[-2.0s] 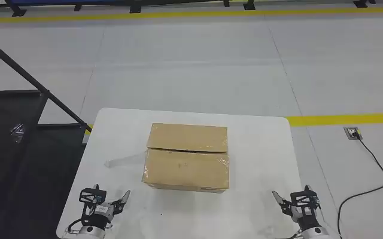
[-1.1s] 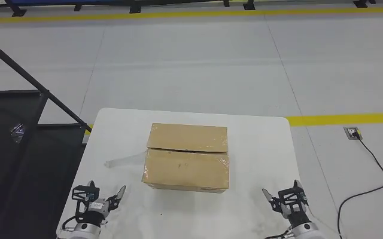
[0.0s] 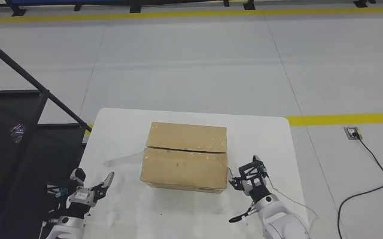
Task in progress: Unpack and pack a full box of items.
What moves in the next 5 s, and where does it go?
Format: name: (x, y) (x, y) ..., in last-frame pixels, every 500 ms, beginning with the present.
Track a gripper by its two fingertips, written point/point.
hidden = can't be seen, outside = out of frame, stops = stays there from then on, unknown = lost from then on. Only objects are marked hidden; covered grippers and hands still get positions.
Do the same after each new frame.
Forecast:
robot's left gripper: (77, 170)/(115, 173) (79, 167)/(117, 169) (82, 169)/(119, 170) (78, 166)/(114, 165) (99, 168)/(131, 184) (118, 181)/(146, 207) (118, 181)/(146, 207) (115, 178)/(144, 202) (114, 180)/(144, 203) (116, 182)/(145, 206) (117, 184)/(146, 207)
robot's right gripper: (221, 172)/(256, 157) (229, 168)/(248, 156) (220, 164)/(229, 156) (237, 189)/(229, 167) (224, 229)/(225, 198) (221, 188)/(219, 176) (221, 188)/(218, 176) (218, 148)/(213, 163) (214, 132)/(211, 146) (208, 102)/(219, 117) (211, 96)/(218, 114)

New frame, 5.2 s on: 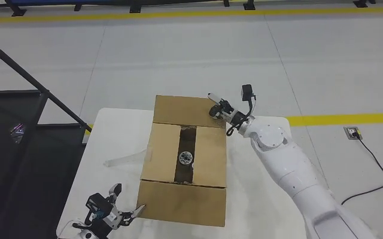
robot's left gripper: (117, 183)/(146, 206) (89, 178)/(124, 195) (88, 181)/(123, 198) (99, 175)/(135, 197) (112, 157)/(147, 174) (92, 156)/(130, 168) (84, 162)/(121, 170) (87, 164)/(123, 171) (52, 157)/(100, 169) (130, 148)/(158, 174) (138, 149)/(164, 175)
robot's right gripper: (209, 94)/(212, 110) (175, 136)/(185, 148) (165, 139)/(177, 152) (160, 129)/(164, 143) (145, 133)/(148, 146) (150, 137)/(150, 147) (177, 144)/(171, 141) (215, 155)/(202, 140) (217, 158)/(204, 141) (249, 175)/(236, 147) (250, 175)/(236, 147)

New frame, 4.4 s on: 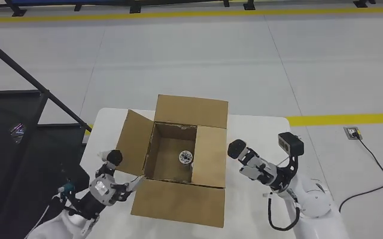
robot's left gripper: (114, 149)/(146, 178) (138, 149)/(164, 175) (164, 150)/(190, 161) (186, 160)/(206, 164) (193, 166)/(210, 168) (199, 158)/(218, 166) (219, 150)/(241, 159) (236, 155)/(263, 164) (236, 148)/(263, 156) (175, 131)/(193, 135) (119, 149)/(127, 147)
robot's right gripper: (243, 171)/(230, 144) (250, 175)/(236, 147) (253, 164)/(240, 140) (268, 162)/(253, 142) (266, 159)/(252, 139) (268, 160)/(252, 138) (304, 165)/(287, 140) (309, 166)/(292, 142) (306, 164)/(291, 138) (247, 144)/(258, 122) (198, 164)/(215, 139)

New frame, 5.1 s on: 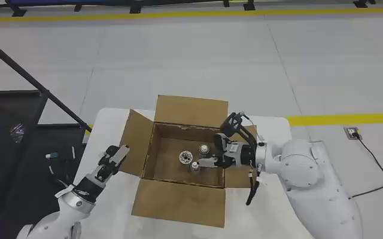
small spray can: (204, 152) (204, 152) (204, 152) (203, 149) (202, 145) (264, 131) (282, 155) (279, 161) (279, 161) hidden (279, 161)
robot's left gripper: (119, 149)/(127, 147) (119, 147)/(121, 141) stops
robot's right gripper: (198, 164)/(216, 139) (182, 168)/(206, 142) (187, 157)/(213, 138) (193, 158)/(216, 143) (195, 145)/(202, 141) (260, 131)/(271, 129) (279, 155)/(288, 155) (268, 160)/(294, 159) (241, 144)/(281, 128) (182, 174)/(204, 144) (185, 178)/(206, 155)

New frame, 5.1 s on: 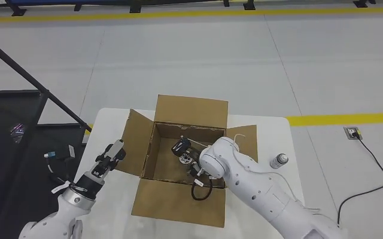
clear plastic bottle: (195, 168) (213, 159) (256, 171) (279, 185) (277, 192) (274, 198) hidden (274, 200) (274, 200) (274, 200) hidden
round metal part: (186, 158) (186, 158) (186, 158) (186, 158) (186, 158) (186, 158) hidden (186, 158) (184, 156) (180, 152) (188, 142)
robot's left gripper: (119, 147)/(121, 141) (119, 147)/(121, 141) (119, 147)/(121, 141) (119, 147)/(121, 141) (119, 147)/(121, 141) (119, 147)/(121, 141) (95, 147)/(90, 139) (85, 151)/(76, 142) stops
robot's right gripper: (187, 177)/(204, 157) (195, 163)/(200, 159) (268, 165)/(275, 163) (276, 187)/(282, 186) (262, 187)/(289, 184) (254, 162)/(297, 152) (189, 161)/(218, 132) (172, 169)/(195, 146) (175, 168)/(195, 149) (172, 158)/(181, 150) (182, 152)/(193, 144)

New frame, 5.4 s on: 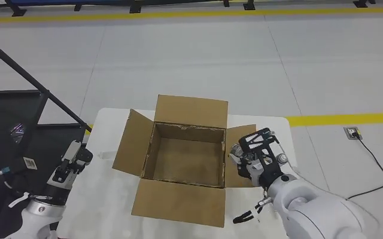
round metal part: (238, 151) (250, 152) (285, 168) (291, 179) stops
robot's right gripper: (231, 154)/(247, 147) (243, 153)/(260, 149) (290, 170)/(307, 173) (285, 177)/(300, 179) (282, 177)/(300, 181) (282, 162)/(318, 172) (256, 155)/(281, 158) (230, 157)/(255, 155) (217, 154)/(244, 150) (255, 154)/(285, 147) (287, 157)/(319, 161)

